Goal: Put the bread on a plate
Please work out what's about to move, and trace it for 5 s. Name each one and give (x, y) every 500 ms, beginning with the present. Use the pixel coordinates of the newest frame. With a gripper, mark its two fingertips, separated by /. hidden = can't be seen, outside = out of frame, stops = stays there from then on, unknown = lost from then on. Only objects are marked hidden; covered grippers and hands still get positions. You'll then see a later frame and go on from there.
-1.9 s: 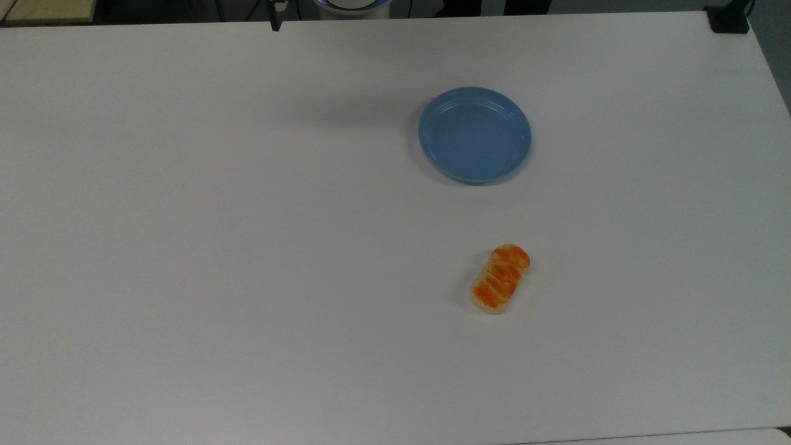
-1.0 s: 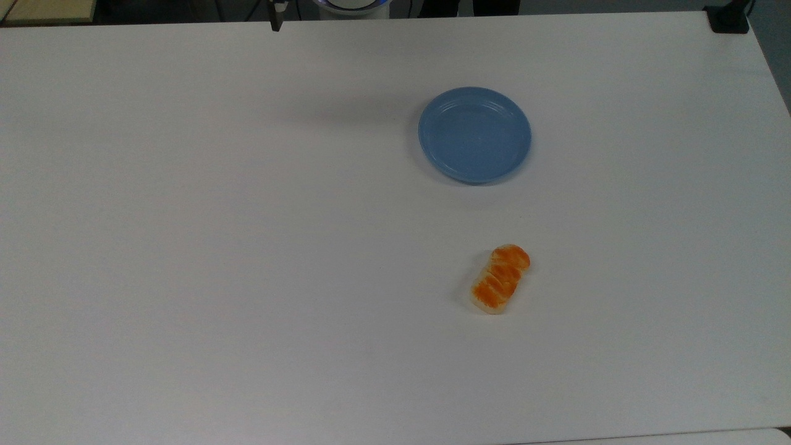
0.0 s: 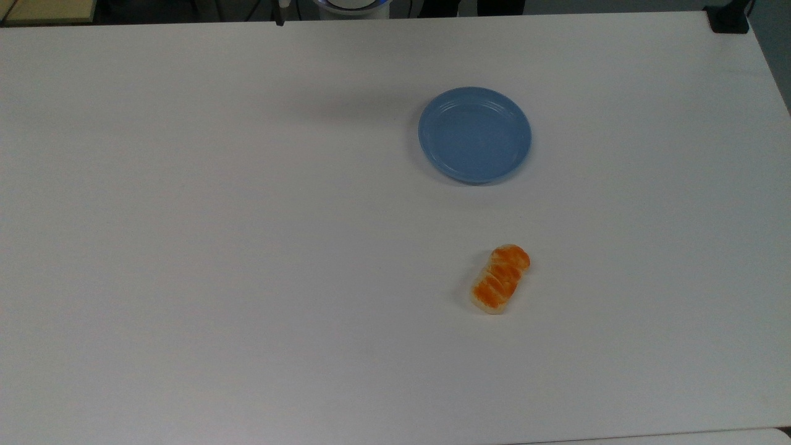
black two-finger gripper: (216, 0)/(281, 25) (216, 0)/(281, 26) (222, 3)/(287, 38) (278, 65)/(341, 96) (360, 132)/(418, 165) (437, 190)/(492, 224) (468, 235)/(523, 269) (475, 248)/(530, 280) (479, 252)/(532, 281) (488, 258)/(523, 277) (498, 260)/(518, 269)

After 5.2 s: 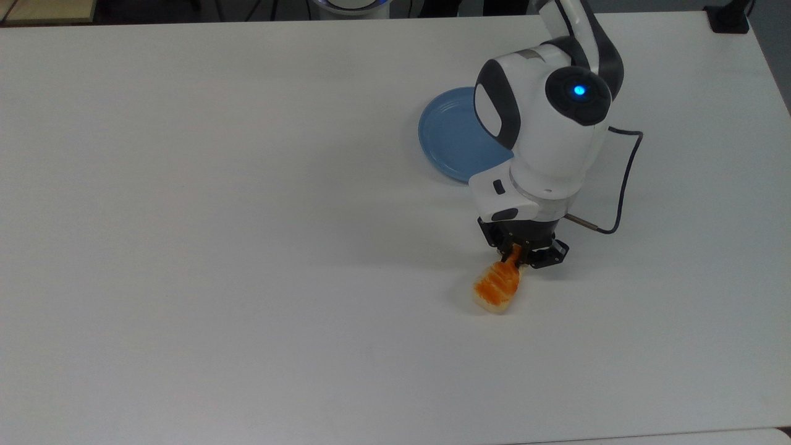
golden bread roll: (501, 278) (504, 235) (487, 133) (482, 114) (475, 116) (465, 119) (455, 124) stops
black two-finger gripper: (502, 260)/(517, 266) (504, 215)/(521, 220) (483, 110)/(500, 113) (477, 94)/(493, 95) (467, 98)/(486, 97) (454, 93)/(485, 95) (442, 81)/(493, 90) (362, 34)/(428, 49) (262, 0)/(329, 15) (209, 0)/(277, 10) (232, 0)/(301, 21)

